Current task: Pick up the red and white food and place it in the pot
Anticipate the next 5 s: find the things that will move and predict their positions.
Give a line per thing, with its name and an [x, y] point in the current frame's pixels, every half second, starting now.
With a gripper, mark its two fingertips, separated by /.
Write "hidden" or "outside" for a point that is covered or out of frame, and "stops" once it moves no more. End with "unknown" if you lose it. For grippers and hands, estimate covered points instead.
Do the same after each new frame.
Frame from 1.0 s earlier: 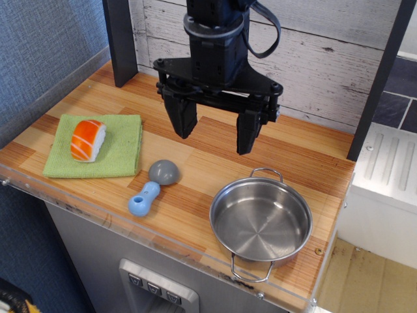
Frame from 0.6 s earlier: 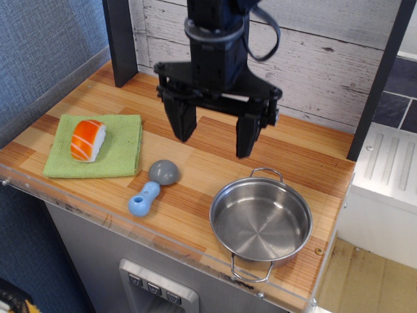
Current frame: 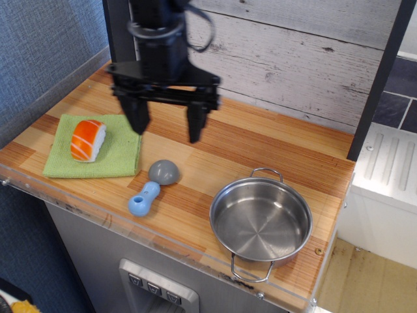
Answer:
orange and white salmon sushi: [88, 140] [88, 140] [88, 140] [86, 141] [83, 142] [83, 125] [83, 108] [174, 126] [254, 161] [276, 206] [266, 228]
black robot gripper: [140, 134]/[194, 142] [81, 127]/[133, 133] [58, 142]/[108, 146] [64, 150]/[104, 154] [69, 159]/[99, 162] [68, 142]/[102, 144] [68, 125]/[104, 127] [155, 140]/[193, 149] [232, 170]/[270, 187] [253, 212]/[289, 233] [243, 233]/[278, 254]

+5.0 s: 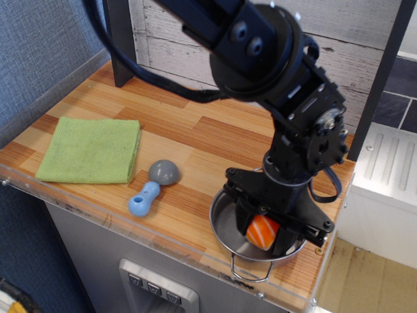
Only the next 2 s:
black robot gripper: [243, 233]/[278, 254] [243, 235]/[278, 255] [234, 231]/[282, 252] [227, 219]/[280, 244] [233, 188]/[292, 210]

